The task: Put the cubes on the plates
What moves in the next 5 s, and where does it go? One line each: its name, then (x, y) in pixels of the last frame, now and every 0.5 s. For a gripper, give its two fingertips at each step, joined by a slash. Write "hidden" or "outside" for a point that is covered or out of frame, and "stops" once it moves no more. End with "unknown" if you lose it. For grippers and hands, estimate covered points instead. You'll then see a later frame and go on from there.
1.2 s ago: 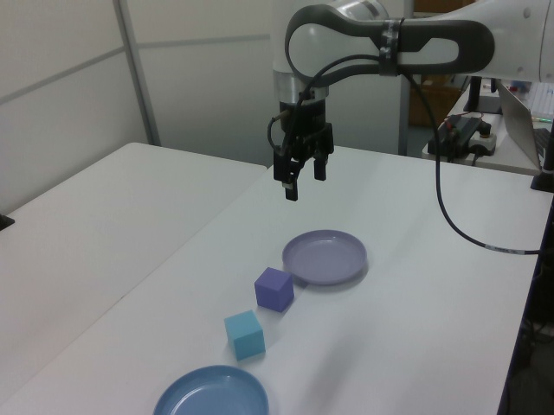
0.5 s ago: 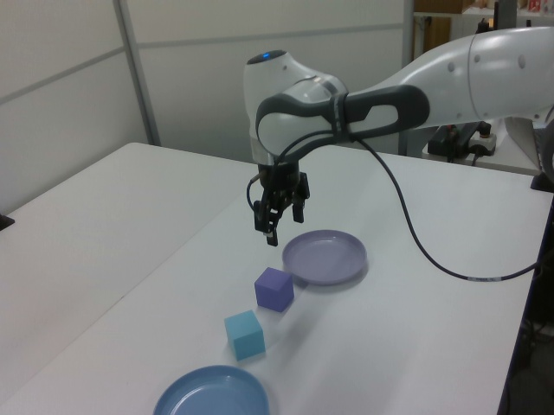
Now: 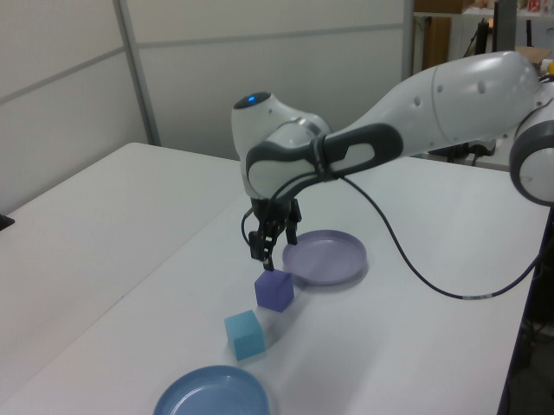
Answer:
purple cube: (274, 290) (274, 290) (273, 289) (274, 283) (289, 261) (316, 246) (323, 252) stops
gripper: (293, 245)/(271, 269) (288, 265)/(267, 292) (288, 274)/(268, 301) (287, 279)/(273, 297) (295, 248)/(280, 265) (335, 243)/(322, 259) (334, 233)/(317, 256) (326, 215)/(310, 240) (288, 279)/(255, 304) (270, 314)/(228, 331) (267, 325)/(226, 343)

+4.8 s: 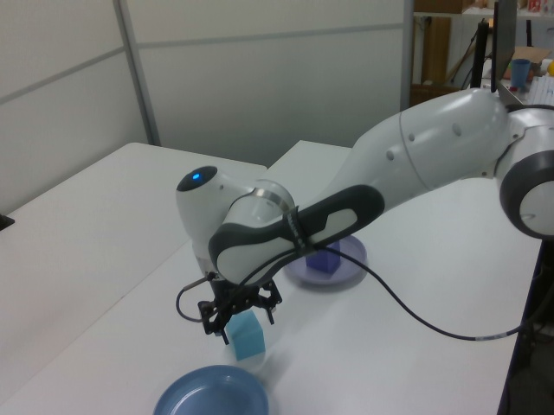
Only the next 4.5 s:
light blue cube: (245, 335) (245, 335) (232, 323) (219, 373) (225, 408) stops
gripper: (270, 322)/(229, 340) (265, 326)/(227, 345) (245, 318)/(218, 330) (229, 359)/(202, 380) (235, 383)/outside (256, 326)/(224, 366) (302, 223)/(278, 250) (331, 182)/(307, 205) (336, 174)/(312, 197) (336, 176)/(312, 199)

